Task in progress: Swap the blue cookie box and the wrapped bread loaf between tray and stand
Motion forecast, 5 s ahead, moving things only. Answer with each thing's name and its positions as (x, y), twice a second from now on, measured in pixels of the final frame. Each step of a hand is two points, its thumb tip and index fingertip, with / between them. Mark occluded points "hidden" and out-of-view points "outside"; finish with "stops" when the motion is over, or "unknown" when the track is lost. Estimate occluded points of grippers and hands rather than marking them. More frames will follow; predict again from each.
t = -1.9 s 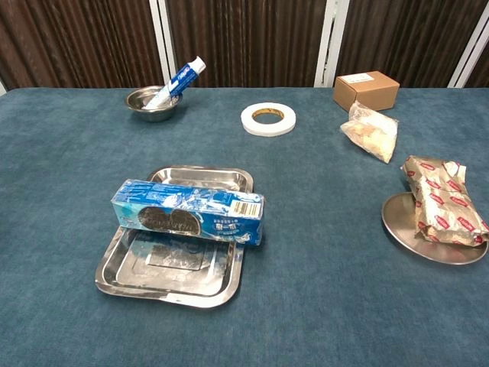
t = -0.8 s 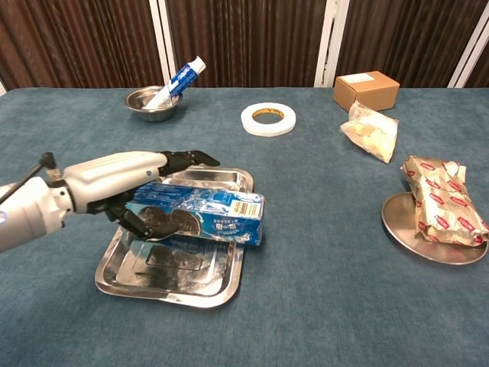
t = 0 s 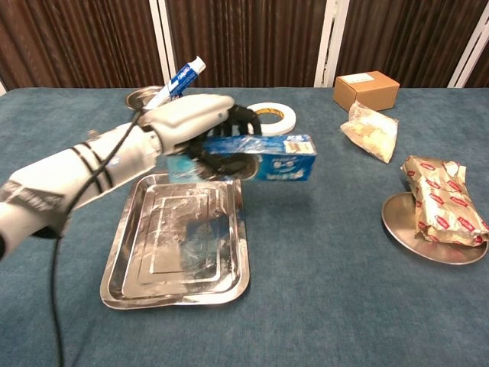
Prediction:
blue cookie box: (241, 158) (281, 138) (293, 155) stops
gold-wrapped loaf with red logos: (443, 200) (443, 200) (443, 200) (443, 200) (444, 203) (453, 191) (439, 164) (393, 253) (351, 304) (353, 300) (353, 300)
round steel plate: (435, 228) (435, 228) (435, 228) (435, 228) (436, 228) (444, 224) stops
left hand: (248, 163)/(258, 136) (281, 144)/(294, 119) (291, 144)/(309, 90) (184, 161)/(205, 89) (21, 160)/(43, 79) (23, 164)/(46, 86) (13, 160)/(34, 79) (2, 163)/(19, 79) (0, 164)/(8, 78) outside outside
right hand: outside outside outside (487, 203)/(431, 146) (481, 236)/(394, 177) (480, 216)/(425, 180) (468, 189)/(418, 156) (436, 284)/(370, 244) (399, 323)/(294, 237) (378, 249)/(304, 159) (312, 183)/(280, 116)

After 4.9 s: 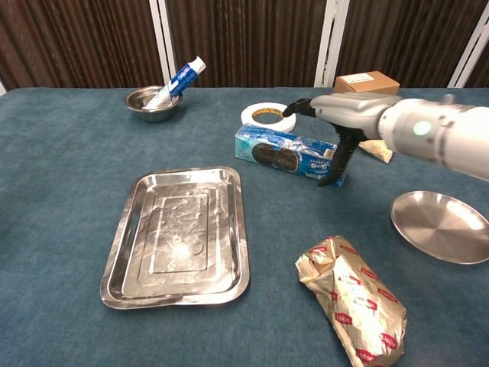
blue cookie box: (293, 155) (293, 155) (306, 144) (351, 135) (394, 171) (429, 199) stops
gold-wrapped loaf with red logos: (353, 300) (353, 300) (353, 300) (353, 300) (353, 300) (353, 300) (353, 300) (353, 300) (353, 300) (352, 311) (346, 306)
left hand: outside outside outside outside outside (29, 224)/(73, 144) (157, 278)/(229, 201) (265, 313)/(350, 250) (307, 322)/(387, 273) (323, 327)/(374, 292) (328, 311)/(360, 280)
right hand: (319, 183)/(283, 115) (285, 180)/(267, 122) (296, 164)/(284, 113) (337, 155)/(326, 106) (411, 191)/(373, 126) (471, 219)/(411, 143) outside outside outside outside outside

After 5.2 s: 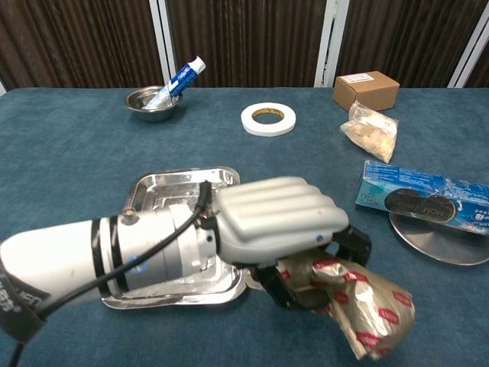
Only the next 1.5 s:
gold-wrapped loaf with red logos: (342, 297) (193, 212) (183, 220) (183, 220)
left hand: (327, 299)/(359, 266) (191, 219)/(210, 190) (156, 229)/(206, 167) outside

